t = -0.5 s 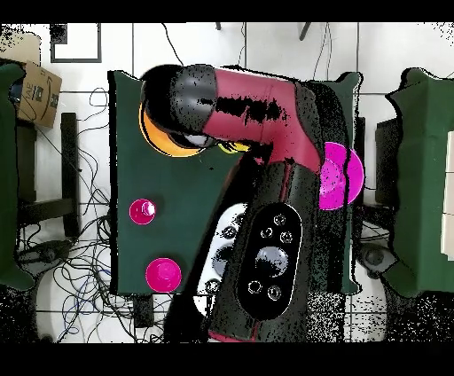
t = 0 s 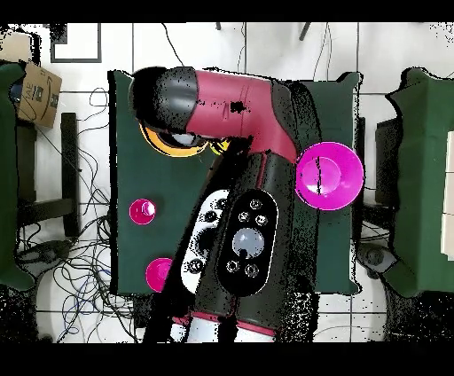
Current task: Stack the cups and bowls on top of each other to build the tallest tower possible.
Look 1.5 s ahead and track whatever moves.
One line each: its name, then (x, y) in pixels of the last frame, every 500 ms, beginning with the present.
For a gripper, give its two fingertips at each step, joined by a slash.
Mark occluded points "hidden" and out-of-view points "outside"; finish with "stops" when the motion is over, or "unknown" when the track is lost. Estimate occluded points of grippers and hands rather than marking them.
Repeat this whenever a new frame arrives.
yellow cup: (219, 140) (212, 139) (211, 133) (211, 125)
gripper: (219, 123)/(219, 123) (215, 123)/(215, 123) (215, 114)/(215, 114) (214, 106)/(214, 106)

